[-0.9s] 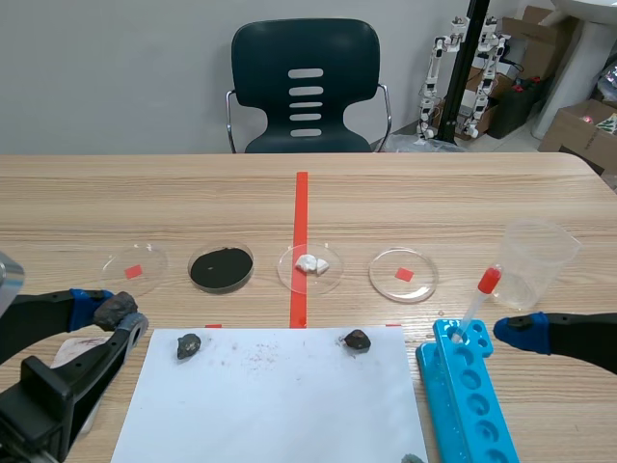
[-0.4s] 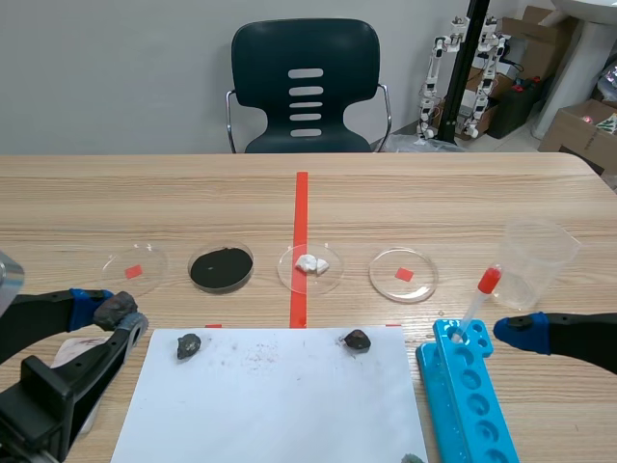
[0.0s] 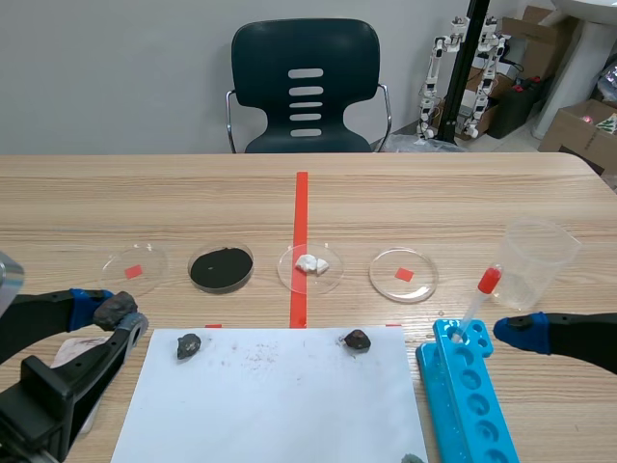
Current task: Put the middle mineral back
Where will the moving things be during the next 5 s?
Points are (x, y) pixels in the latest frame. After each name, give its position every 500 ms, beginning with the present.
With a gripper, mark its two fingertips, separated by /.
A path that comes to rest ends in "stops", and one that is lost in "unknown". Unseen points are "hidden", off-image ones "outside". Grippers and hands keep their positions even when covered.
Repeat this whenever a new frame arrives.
dark grey mineral rock: (115, 311) (152, 306) (229, 307) (271, 311) (272, 321) (275, 341) (278, 345) stops
robot's left gripper: (118, 309)/(135, 321) (126, 302)/(143, 312) (227, 307)/(241, 315) (265, 303)/(277, 310) (264, 327)/(275, 333) (275, 343)/(286, 349) (269, 343)/(288, 354) (250, 333)/(311, 365) (254, 323)/(320, 359) stops

